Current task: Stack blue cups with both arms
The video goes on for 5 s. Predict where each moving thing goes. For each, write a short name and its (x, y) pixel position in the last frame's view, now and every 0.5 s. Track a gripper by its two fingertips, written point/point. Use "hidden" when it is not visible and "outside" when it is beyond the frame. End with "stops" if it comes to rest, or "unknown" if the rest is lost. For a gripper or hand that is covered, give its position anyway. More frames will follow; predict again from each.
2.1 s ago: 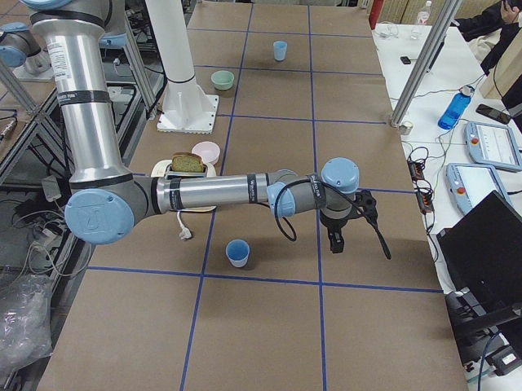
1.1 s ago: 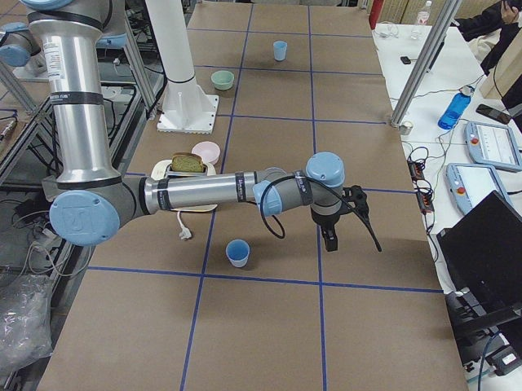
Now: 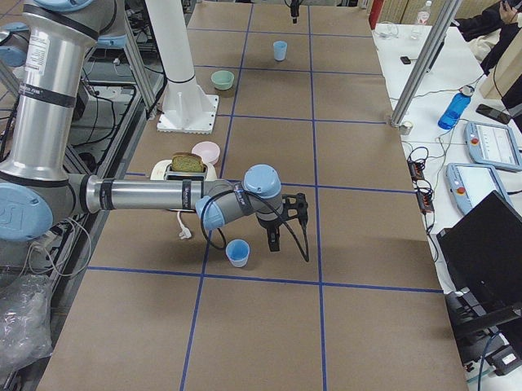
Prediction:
blue cup: (280, 51) (280, 51) (280, 51) (279, 51) (279, 51) (278, 51) (283, 52) (289, 52) (293, 53) (295, 55) (298, 59)
robot's left gripper: (296, 18)/(294, 24) (285, 29)/(283, 36) (280, 38)/(277, 45) (281, 42)/(278, 48) (280, 46)/(279, 49) (279, 48)/(279, 48) (282, 47)/(282, 48) (289, 48)/(289, 48) (293, 49)/(293, 49) (295, 51)/(295, 51) (296, 52)/(296, 52)
robot's right gripper: (274, 220)/(276, 246) (259, 229)/(260, 255) (255, 231)/(256, 257) (254, 231)/(255, 257) (254, 232)/(255, 257) (252, 234)/(253, 259) (247, 240)/(248, 264) (244, 244)/(244, 268) (240, 250)/(241, 274) (239, 252)/(240, 276) (241, 262)/(242, 268)

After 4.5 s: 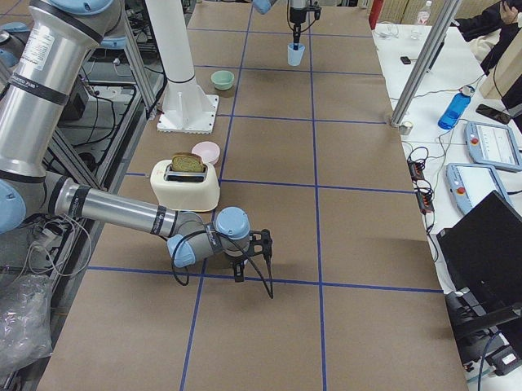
blue cup: hidden hidden (243, 252) (264, 234) (285, 209) (306, 183) (318, 168) (319, 167) (322, 160) (329, 144) (321, 115)
blue cup: (295, 55) (298, 58) (300, 63) (299, 78) (294, 90) (290, 101) (287, 108) stops
robot's left gripper: (295, 51)/(295, 51) (296, 52)/(296, 52) (300, 59)/(300, 59) (298, 72)/(298, 73) (296, 91)/(296, 92) (290, 101)/(290, 101) (287, 103)/(287, 104) (286, 105)/(286, 105) (287, 101)/(286, 108) (298, 79)/(296, 86) (318, 42)/(316, 46)
robot's right gripper: (239, 252)/(240, 276) (241, 261)/(241, 269) (248, 258)/(249, 259) (267, 242)/(267, 243) (303, 202)/(303, 203) (323, 176)/(323, 177) (325, 172)/(326, 173) (325, 172)/(326, 173) (327, 170)/(327, 171) (335, 147)/(335, 147) (326, 115)/(325, 116)

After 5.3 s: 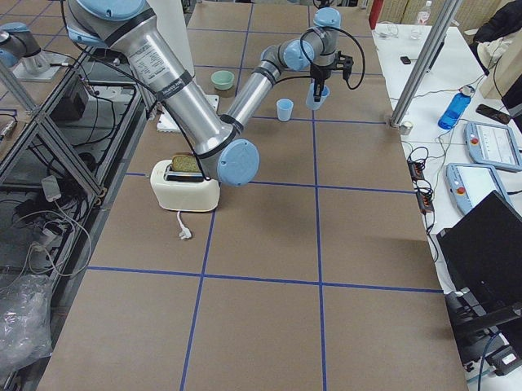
blue cup: (316, 97) (308, 91) (300, 87) (297, 88) (294, 91) (292, 94) (289, 93) stops
robot's left gripper: (324, 26)/(321, 30) (326, 10)/(322, 14) (325, 4)/(321, 9) stops
robot's right gripper: (317, 101)/(317, 102) (304, 93)/(304, 94) (300, 90)/(300, 90) (295, 91)/(295, 91) (294, 95)/(294, 96) (292, 96)/(292, 97) (289, 97)/(289, 97) stops

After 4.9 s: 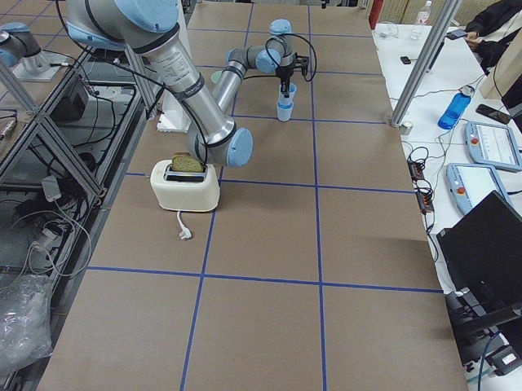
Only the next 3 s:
blue cup: (287, 95) (286, 99) (285, 103) stops
robot's left gripper: (326, 4)/(323, 9) (326, 4)/(323, 9) (326, 5)/(322, 10) (324, 4)/(320, 8) outside/(314, 3) outside outside
robot's right gripper: (287, 97)/(287, 98) (287, 93)/(286, 103) (301, 96)/(302, 110) (328, 128)/(333, 145) (333, 178)/(340, 202) (323, 222)/(330, 250) (318, 236)/(323, 266)

